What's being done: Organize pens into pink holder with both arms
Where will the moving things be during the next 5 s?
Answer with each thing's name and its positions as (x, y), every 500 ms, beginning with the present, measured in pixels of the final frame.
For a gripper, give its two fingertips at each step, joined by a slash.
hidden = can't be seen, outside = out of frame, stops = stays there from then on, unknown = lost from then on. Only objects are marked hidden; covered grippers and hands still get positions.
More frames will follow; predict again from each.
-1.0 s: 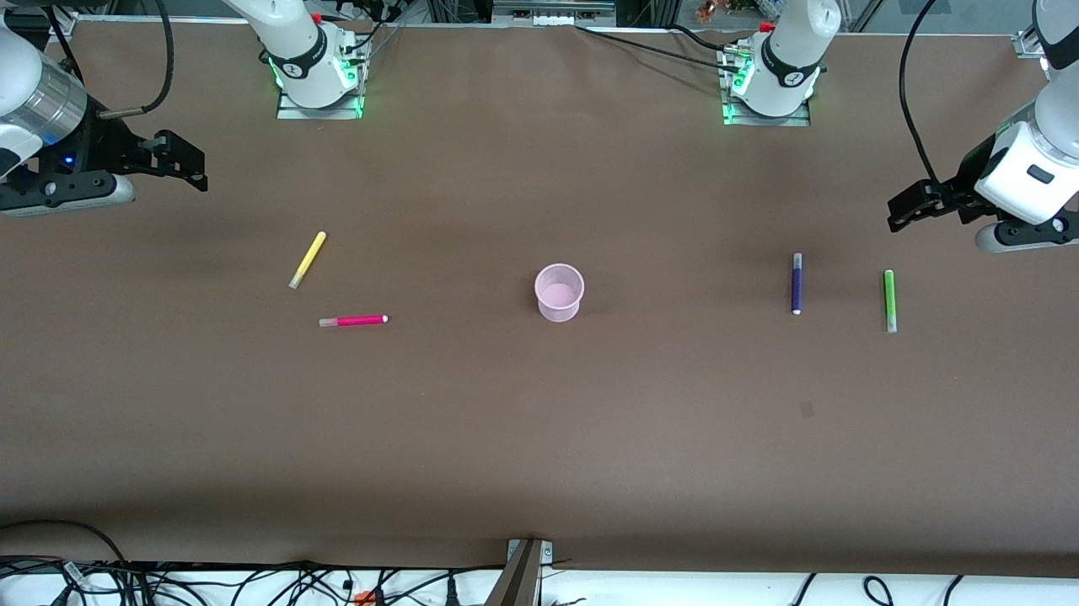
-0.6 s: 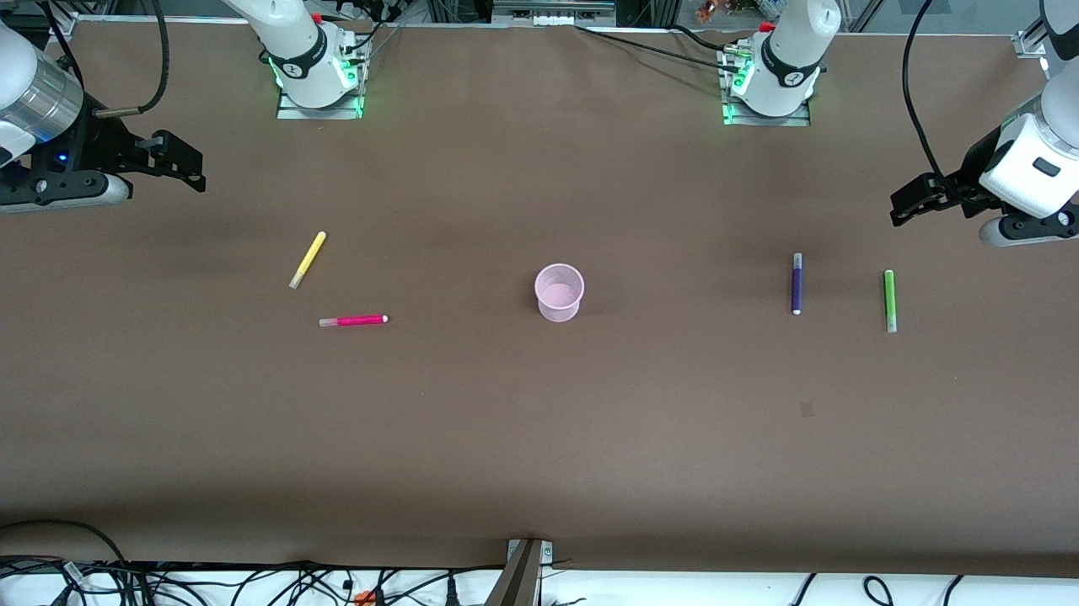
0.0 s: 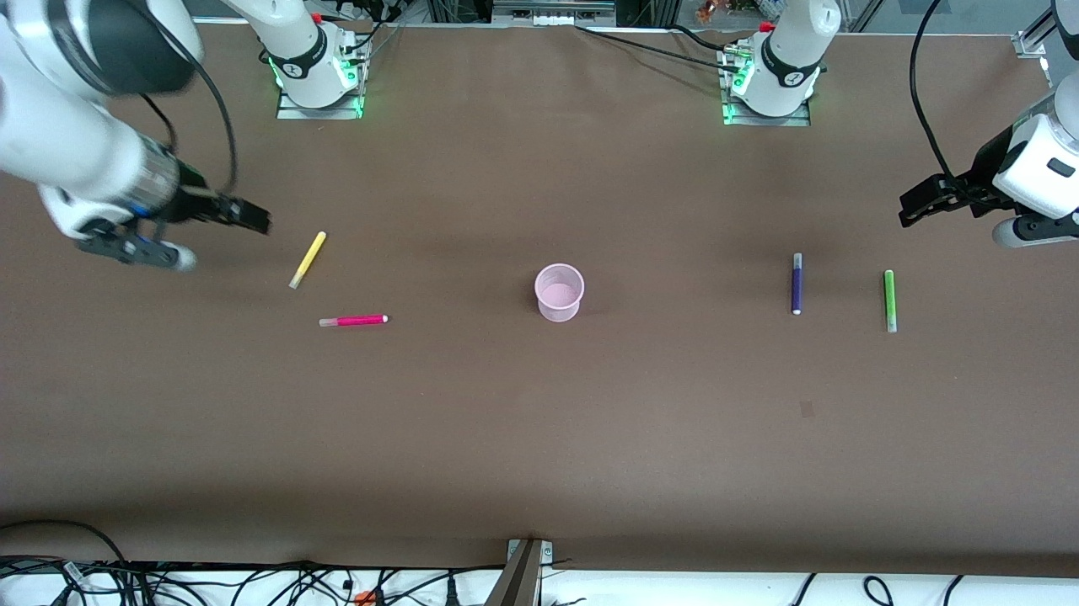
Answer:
pink pen: (354, 320) (354, 320) hidden hidden (351, 335) (381, 320) (433, 294) (532, 264) (568, 272) stops
robot's left gripper: (903, 220)/(968, 212) (899, 220)/(964, 212) (889, 227)/(952, 218) (870, 266)/(927, 257) (831, 289)/(883, 294) (783, 295)/(828, 304) (772, 303)/(815, 314) (781, 302)/(812, 311) (793, 306)/(802, 309) (808, 308)/(816, 310) (802, 321)/(811, 323)
robot's right gripper: (212, 217)/(266, 230) (340, 274)/(373, 308) (364, 297)/(386, 333) (369, 295)/(389, 327) (374, 307)/(385, 324) (381, 310)/(387, 318) (454, 270)/(459, 279) (554, 240)/(559, 251) (595, 252)/(598, 263) (598, 252)/(601, 263) (589, 249)/(593, 262)

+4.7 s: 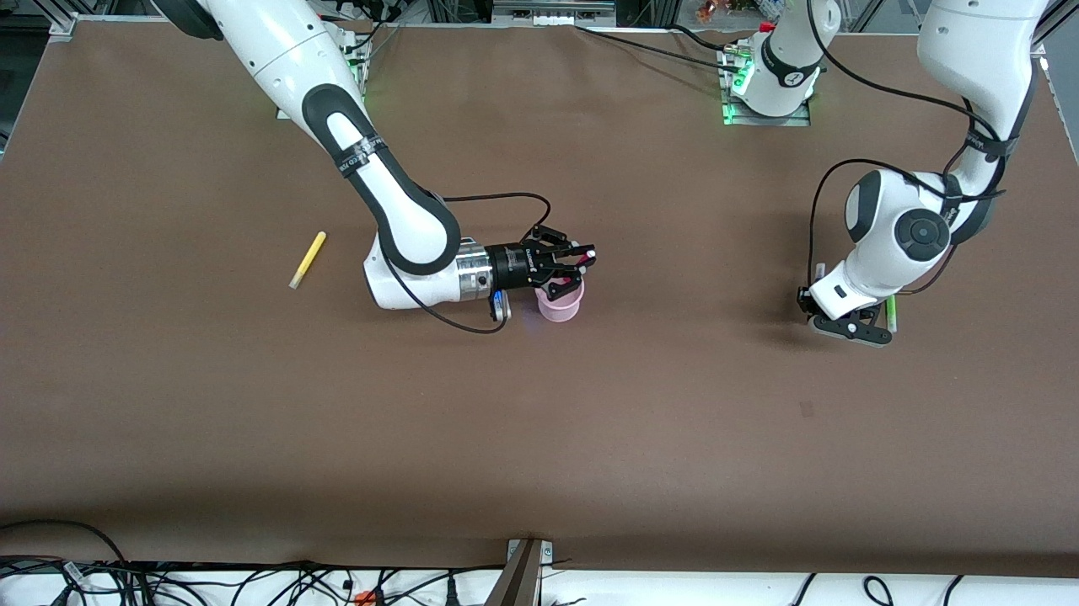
purple pen: (816, 291) (790, 288) (718, 285) (660, 292) (605, 301) (554, 298) stops
robot's left gripper: (809, 317)/(817, 319) (789, 317)/(797, 318) (710, 312)/(718, 314) (644, 307)/(649, 314) (553, 311)/(557, 321) (535, 299)/(538, 309) (520, 282)/(522, 291) (514, 255)/(524, 297) (534, 252)/(551, 305) (618, 237)/(623, 294) (688, 256)/(707, 304)
robot's right gripper: (593, 250)/(596, 260) (581, 249)/(589, 277) (518, 265)/(539, 302) (403, 264)/(442, 285) (282, 241)/(335, 247) (164, 198)/(225, 196) (113, 181)/(180, 179) (106, 181)/(174, 181) (105, 204)/(173, 204) (106, 204)/(175, 204) (118, 201)/(184, 207)

